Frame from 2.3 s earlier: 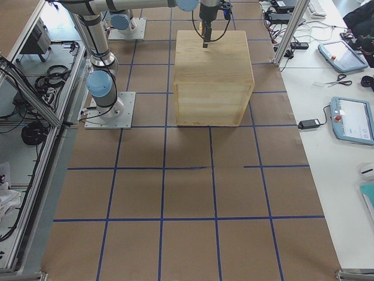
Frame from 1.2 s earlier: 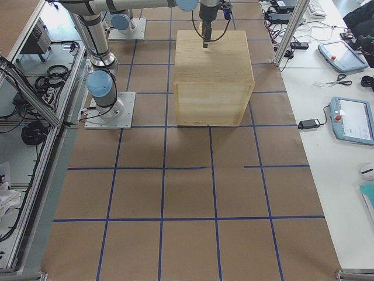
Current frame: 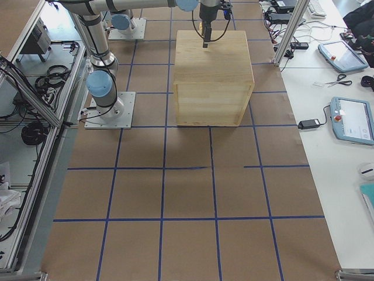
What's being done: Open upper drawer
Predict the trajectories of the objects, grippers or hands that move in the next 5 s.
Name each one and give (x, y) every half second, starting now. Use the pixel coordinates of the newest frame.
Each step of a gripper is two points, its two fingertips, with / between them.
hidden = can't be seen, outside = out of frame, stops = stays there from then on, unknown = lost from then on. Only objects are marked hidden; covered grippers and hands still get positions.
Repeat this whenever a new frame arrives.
robot's left gripper: outside outside (209, 7)/(211, 10) (209, 20)/(211, 24) (207, 28)/(210, 32) (208, 32)/(212, 36) (207, 37)/(211, 41) (207, 39)/(211, 44) (208, 39)/(211, 44) (209, 36)/(213, 42) (210, 34)/(214, 39)

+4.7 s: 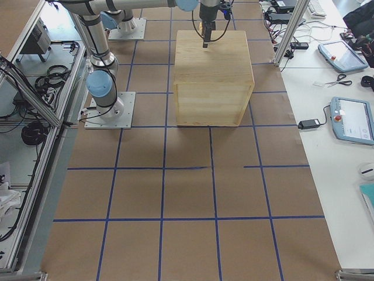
wooden upper drawer: hidden hidden (212, 50) (212, 46) (211, 43) (211, 41) (211, 39) (211, 37) stops
robot's left gripper: (210, 35)/(213, 41) (211, 34)/(215, 39) (213, 31)/(217, 36) (214, 29)/(218, 35) (216, 27)/(220, 32) (217, 24)/(221, 30) (218, 21)/(221, 28) (218, 19)/(220, 26) (218, 18)/(221, 24) (217, 14)/(219, 21) outside/(219, 0)

